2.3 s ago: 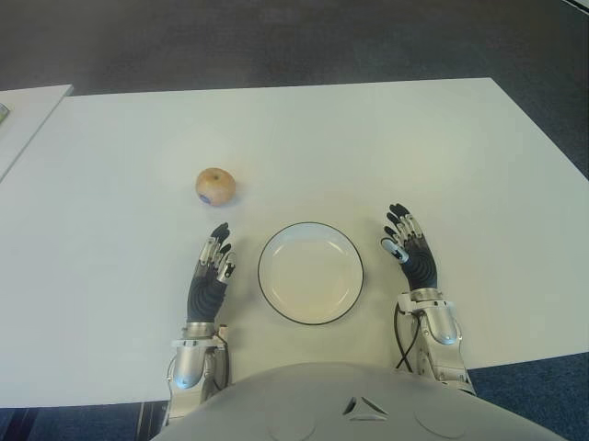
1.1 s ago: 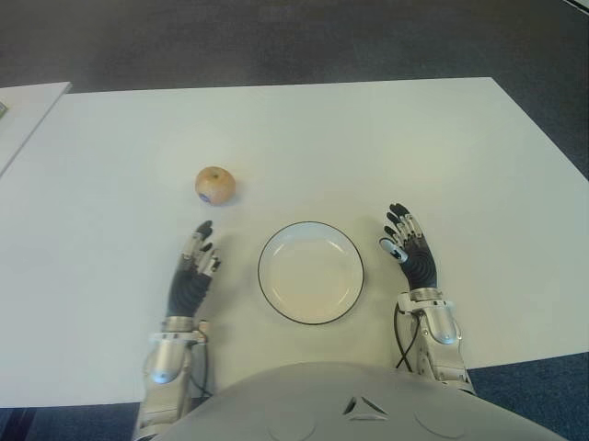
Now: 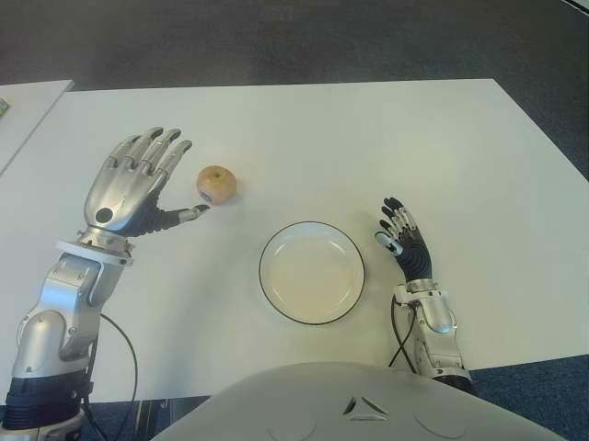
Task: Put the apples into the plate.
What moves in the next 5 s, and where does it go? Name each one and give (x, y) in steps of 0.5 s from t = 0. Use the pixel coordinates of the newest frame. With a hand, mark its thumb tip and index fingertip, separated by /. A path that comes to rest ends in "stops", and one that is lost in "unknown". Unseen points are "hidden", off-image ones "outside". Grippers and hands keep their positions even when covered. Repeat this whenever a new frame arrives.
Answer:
red-yellow apple: (216, 186) (216, 186) (216, 186) (216, 186) (217, 184) (219, 181) (220, 181) (221, 180) (223, 179) (225, 179) (229, 180)
left robot hand: (208, 207)/(190, 142) (216, 193)/(205, 131) (220, 186)/(214, 132) (218, 190)/(213, 145) (219, 196)/(214, 153) (223, 198)/(218, 156) (225, 198)/(219, 157) (226, 197)/(220, 156) (229, 197)/(220, 157) (231, 197)/(222, 158) (236, 198)/(226, 160)
right robot hand: (376, 234)/(391, 198) (376, 233)/(391, 196) (377, 231)/(392, 194) (379, 230)/(393, 194) (381, 230)/(394, 195) (381, 233)/(395, 195) (381, 234)/(397, 195) (382, 235)/(398, 196) (384, 238)/(400, 198) stops

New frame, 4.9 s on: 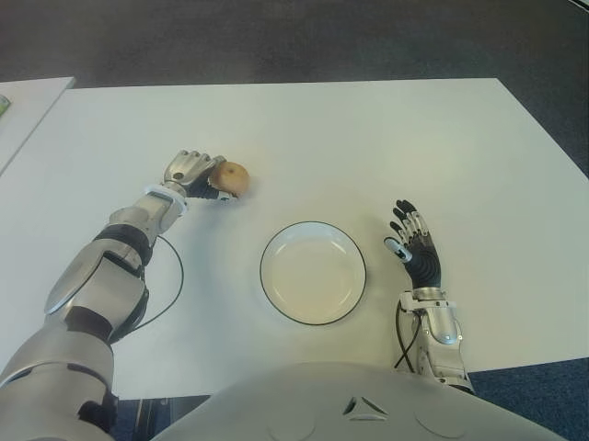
red-yellow apple: (229, 180) (231, 181) (233, 181) (236, 169) (241, 156) (246, 157) (273, 180) (303, 210) (319, 235) (322, 254) (322, 257)
left robot hand: (236, 198)/(225, 160) (237, 199)/(227, 161) (239, 199)/(229, 160) (242, 190)/(233, 148) (246, 180)/(238, 134) (251, 181)/(244, 133) (274, 205)/(274, 155) (298, 238)/(309, 182) (309, 267)/(329, 204) (310, 287)/(335, 222) (310, 290)/(335, 225)

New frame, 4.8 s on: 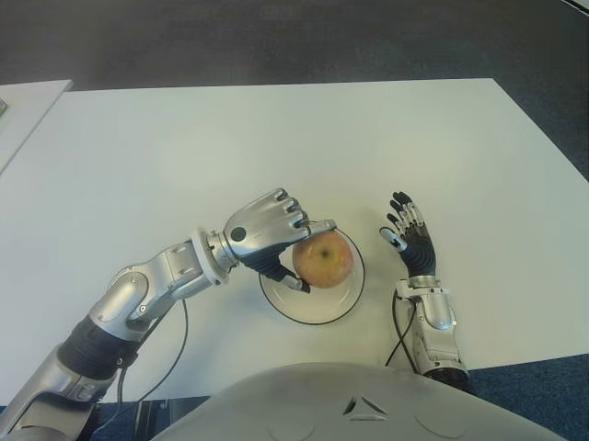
red-yellow apple: (323, 258) (321, 256) (317, 252) (313, 258) (309, 265) (297, 273) (301, 261) (304, 248) (307, 241) stops
left robot hand: (309, 291)/(336, 226) (310, 288)/(334, 224) (306, 282)/(328, 222) (307, 282)/(327, 221) (308, 283)/(327, 221) (309, 285)/(334, 217) (308, 283)/(336, 214) (307, 280)/(334, 211) (287, 233)/(281, 166) (233, 199)/(216, 163) (218, 213)/(202, 190)

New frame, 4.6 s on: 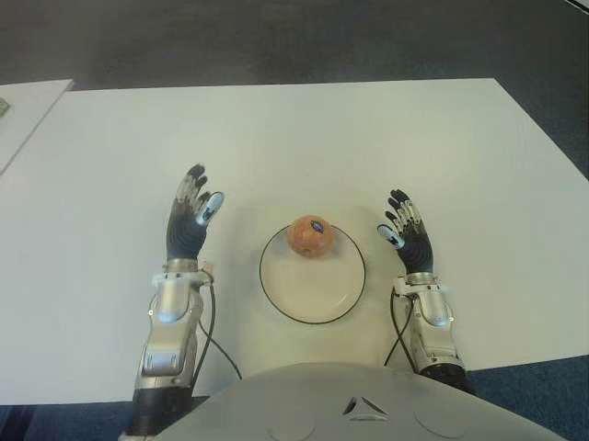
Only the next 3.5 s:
left robot hand: (221, 194)/(202, 165) (217, 217)/(201, 196) (217, 234)/(203, 217) (224, 242)/(209, 221) (231, 251)/(217, 228) (235, 258)/(221, 233) stops
right robot hand: (378, 227)/(398, 190) (379, 227)/(398, 190) (379, 228)/(398, 191) (379, 231)/(398, 193) (379, 249)/(397, 206) (378, 267)/(396, 220) (379, 273)/(397, 226) (379, 273)/(397, 227)

